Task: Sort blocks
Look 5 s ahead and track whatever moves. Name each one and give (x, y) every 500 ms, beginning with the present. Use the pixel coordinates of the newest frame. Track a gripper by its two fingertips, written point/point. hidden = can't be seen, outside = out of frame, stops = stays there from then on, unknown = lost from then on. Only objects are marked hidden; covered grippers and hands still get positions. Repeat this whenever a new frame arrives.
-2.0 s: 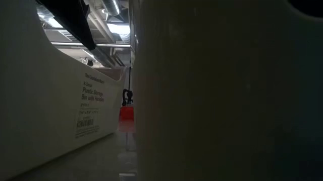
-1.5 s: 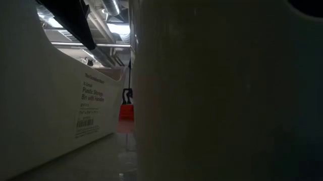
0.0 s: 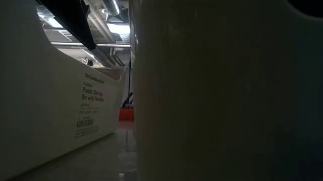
left gripper: (90, 50)/(95, 47) (90, 50)/(95, 47) (90, 50)/(95, 47) (90, 50)/(95, 47) (90, 50)/(95, 47) (100, 49)/(105, 47) (66, 37)/(71, 35) (52, 27)/(58, 23) (40, 16)/(47, 13) outside outside
right gripper: outside outside (132, 109)/(141, 109) (132, 116)/(141, 116) (135, 111)/(143, 111) outside outside outside outside outside outside

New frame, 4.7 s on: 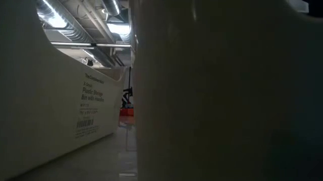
left gripper: outside outside outside outside outside outside (45, 31)/(57, 30) (41, 20)/(58, 14) (39, 18)/(55, 18) (39, 18)/(55, 20) outside

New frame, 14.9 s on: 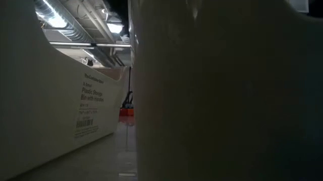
red block: (123, 112) (123, 112) (123, 112) (123, 112) (123, 112) (121, 112) (110, 80) (88, 39) (66, 34) hidden hidden
left gripper: outside outside outside (120, 106)/(128, 107) (117, 113)/(126, 113) (116, 113)/(124, 114) (101, 79)/(112, 79) (75, 41)/(92, 36) (50, 30)/(71, 26) (63, 45)/(81, 46) (94, 56)/(107, 60)

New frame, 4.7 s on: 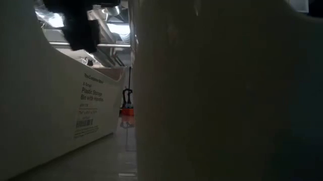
white plastic storage bin: (48, 101) (48, 101) (48, 101) (48, 101) (49, 100) (50, 100) (52, 98) (54, 97) (59, 91) stops
left gripper: (76, 49)/(93, 51) (110, 63)/(120, 68) (122, 79)/(130, 84) (119, 99)/(127, 101) (119, 107)/(127, 108) (120, 107)/(128, 108) (122, 107)/(130, 108) (123, 107)/(131, 108) outside outside outside

